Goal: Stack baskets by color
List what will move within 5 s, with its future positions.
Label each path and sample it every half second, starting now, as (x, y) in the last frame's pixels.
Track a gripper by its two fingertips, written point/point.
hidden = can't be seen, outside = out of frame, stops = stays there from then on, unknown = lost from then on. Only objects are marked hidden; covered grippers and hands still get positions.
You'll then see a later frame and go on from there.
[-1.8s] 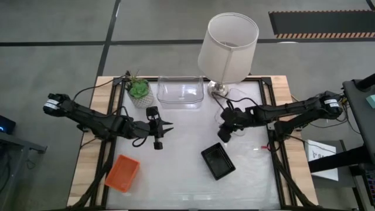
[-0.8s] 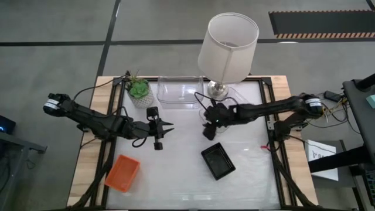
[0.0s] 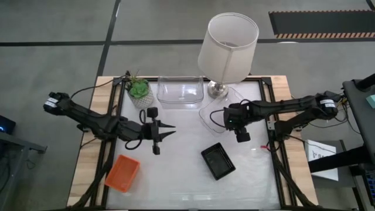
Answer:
clear plastic basket: (225, 110) (225, 110) (229, 111) (214, 112) (198, 108) (183, 97) (179, 95) (181, 114) (179, 122) stops
robot's left gripper: (175, 126)/(176, 130) (175, 128)/(175, 131) (171, 121)/(172, 124) (161, 115)/(162, 118) (149, 105)/(150, 108) (138, 101)/(140, 103) (136, 112)/(136, 115) (140, 116)/(140, 119) (147, 120)/(147, 123) (153, 123)/(153, 126) (172, 143)/(172, 146)
robot's right gripper: (233, 129)/(231, 123) (228, 127)/(227, 124) (225, 127)/(225, 127) (214, 129)/(214, 129) (190, 129)/(190, 129) (175, 112)/(175, 112) (172, 107)/(172, 107) (174, 134)/(174, 134) (175, 140)/(175, 140) (185, 143)/(185, 139) (211, 149)/(211, 146)

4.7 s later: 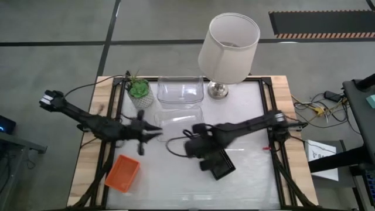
clear plastic basket: (179, 123) (179, 123) (179, 123) (179, 118) (179, 105) (179, 93) (178, 87) (178, 87) (180, 89) (179, 90) (180, 92)
robot's left gripper: (162, 129)/(162, 132) (177, 144)/(177, 149) (183, 134)/(183, 141) (184, 140)/(184, 140) (181, 131)/(181, 131) (178, 107)/(178, 107) (178, 97)/(178, 97) (178, 92)/(178, 92) (181, 92)/(181, 92) stops
robot's right gripper: (196, 149)/(195, 146) (216, 150)/(215, 147) (220, 147)/(220, 144) (222, 146)/(222, 143) stops

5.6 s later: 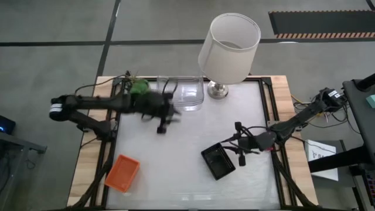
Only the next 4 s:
robot's left gripper: (181, 111)/(181, 116) (162, 131)/(162, 132) (147, 127)/(147, 127) (149, 130)/(149, 130) (151, 132)/(151, 132) stops
robot's right gripper: (220, 146)/(220, 143) (220, 124)/(220, 123) (232, 118)/(232, 118) (239, 119)/(239, 118) (235, 123)/(235, 122) stops

